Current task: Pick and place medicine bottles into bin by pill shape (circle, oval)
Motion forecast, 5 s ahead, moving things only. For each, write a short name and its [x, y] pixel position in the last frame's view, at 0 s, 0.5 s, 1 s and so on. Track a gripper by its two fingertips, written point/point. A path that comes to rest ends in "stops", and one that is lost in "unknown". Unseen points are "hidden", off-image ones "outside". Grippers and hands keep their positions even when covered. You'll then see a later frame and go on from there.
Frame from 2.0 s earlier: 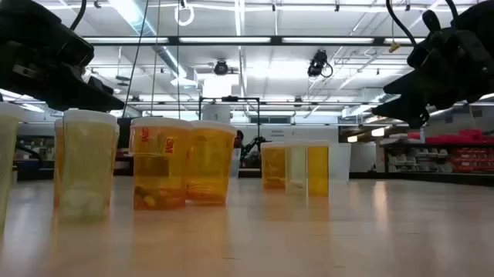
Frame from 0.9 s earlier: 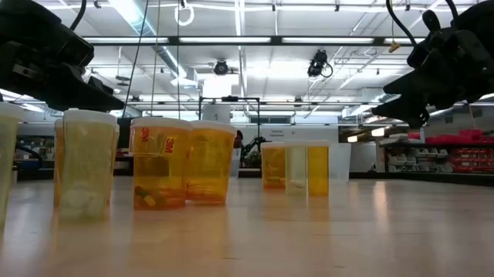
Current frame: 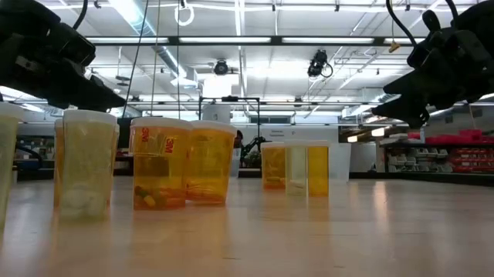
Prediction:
robot's left gripper: [124, 107]/[118, 103] [128, 95]/[124, 87] [144, 81]/[141, 74] [177, 101]/[177, 96] [217, 108]/[221, 102] [227, 132]/[235, 123] [248, 145]/[255, 137] [262, 155]/[268, 149] [280, 149]/[287, 143] [282, 163]/[289, 158] [279, 164]/[284, 160]
robot's right gripper: [382, 93]/[371, 114] [382, 93]/[371, 114] [382, 93]/[371, 114] [382, 93]/[371, 114] [382, 94]/[372, 115] [383, 96]/[372, 117] [384, 99]/[373, 119] [385, 103]/[375, 123] stops

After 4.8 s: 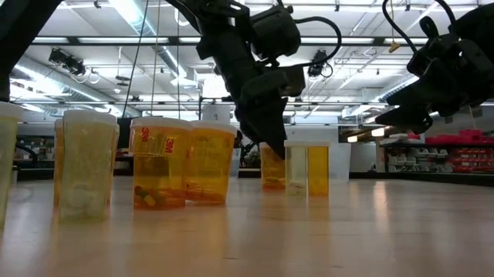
amber pill bottle with white cap: [273, 166] [270, 165] [267, 138] [266, 109] [241, 118] hidden hidden hidden hidden hidden hidden
robot's left gripper: [281, 163]/[287, 159] [277, 164]/[282, 161] [272, 135]/[277, 129] [267, 110]/[274, 104] [241, 111]/[248, 108] [217, 133]/[225, 132] [217, 141]/[227, 139] [218, 156]/[230, 154] [221, 154]/[233, 153] [221, 163]/[233, 162] [220, 161]/[235, 160]

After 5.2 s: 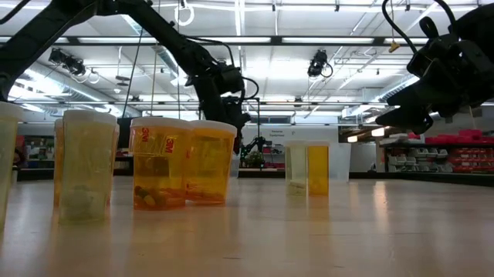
robot's left gripper: [223, 155]/[238, 154] [227, 134]/[239, 132] [232, 127]/[235, 120] [225, 110]/[224, 98] [222, 102]/[221, 86] [217, 92]/[215, 70] [220, 91]/[219, 66] [157, 95]/[151, 75] [101, 84]/[76, 64] [26, 101]/outside [33, 123]/outside

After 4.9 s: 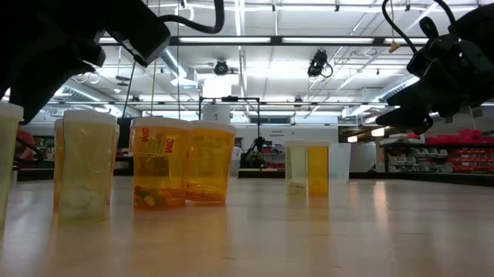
amber pill bottle with white cap: [86, 164] [86, 164] [86, 164] [86, 164] [92, 158] [124, 137] [159, 125] [195, 125] [229, 105] [226, 111] hidden
robot's left gripper: [16, 121]/outside [68, 130]/[41, 134] [76, 155]/[47, 162] [86, 157]/[58, 164] [88, 156]/[69, 160] [114, 122]/[105, 119] [153, 128]/[148, 124] [183, 134]/[182, 130] [226, 105]/[229, 102] [217, 120]/[223, 119] [199, 149]/[204, 149]

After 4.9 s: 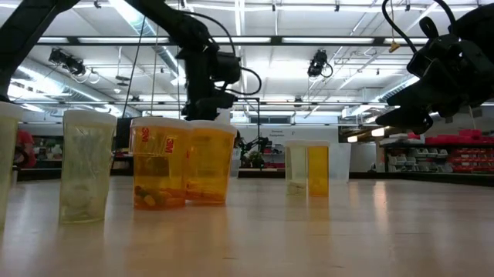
robot's left gripper: [201, 145]/[206, 145] [193, 155]/[198, 156] [189, 155]/[194, 155] [183, 155]/[187, 155] [183, 155]/[187, 155] [183, 155]/[187, 155] [183, 155]/[188, 155] [183, 155]/[188, 155] [182, 155]/[187, 155] [179, 155]/[183, 155] [176, 154]/[180, 154]

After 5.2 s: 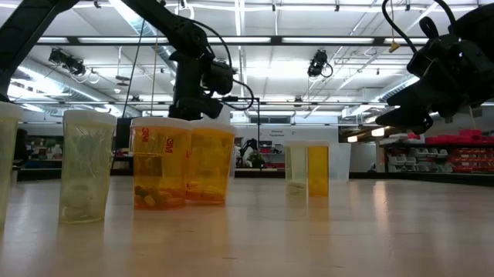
robot's left gripper: [179, 150]/[183, 149] [202, 119]/[208, 116] [223, 93]/[230, 88] [234, 86]/[239, 78] [253, 71]/[257, 60] [266, 60]/[271, 45] [275, 83]/[281, 71] [279, 89]/[281, 78] [285, 106]/[282, 95] [294, 120]/[287, 109] [290, 146]/[288, 141]

